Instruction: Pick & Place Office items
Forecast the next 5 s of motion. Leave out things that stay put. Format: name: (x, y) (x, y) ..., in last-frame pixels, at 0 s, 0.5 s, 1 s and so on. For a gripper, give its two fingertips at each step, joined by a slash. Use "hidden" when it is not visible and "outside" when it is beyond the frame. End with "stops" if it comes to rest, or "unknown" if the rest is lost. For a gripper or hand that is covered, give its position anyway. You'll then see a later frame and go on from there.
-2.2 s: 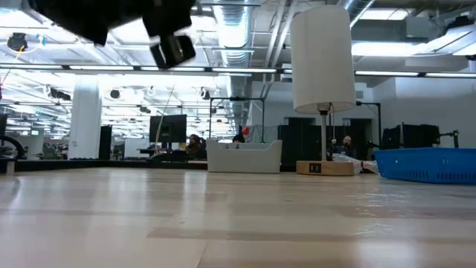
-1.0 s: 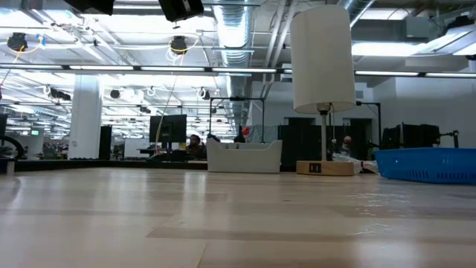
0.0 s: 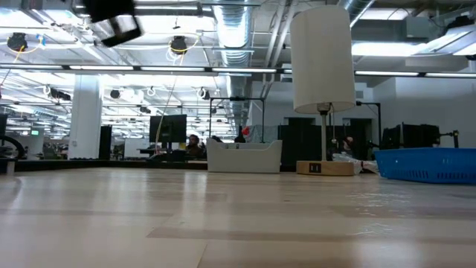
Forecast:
black stapler: hidden (323, 10) (399, 80) (417, 122) (422, 144) (422, 149) stops
robot's left gripper: outside (67, 38)/outside (95, 28)/outside (106, 16)/outside (112, 1)/outside (123, 14)/outside (169, 30)/(162, 6) (131, 16)/outside (117, 47)/(102, 30) (117, 57)/(102, 45) (126, 73)/(115, 64)
robot's right gripper: outside outside (389, 76)/(394, 77) (417, 113)/(423, 113) (421, 124)/(431, 123) (363, 105)/(379, 110) (320, 12)/(328, 32) (318, 8)/(325, 30) (316, 2)/(322, 24) (305, 3)/(312, 26) outside/(307, 20)

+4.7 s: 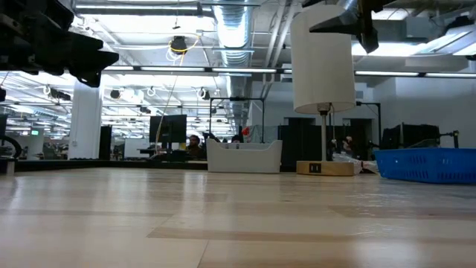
robot's left gripper: (120, 60)/(106, 49) (129, 80)/(120, 71) (130, 95)/(120, 87) stops
robot's right gripper: (302, 3)/(309, 26) outside/(305, 10) outside/(243, 24) outside/(309, 18) (370, 24)/(356, 45) (375, 69)/(366, 80) (374, 71)/(366, 82) (373, 71)/(367, 87) stops

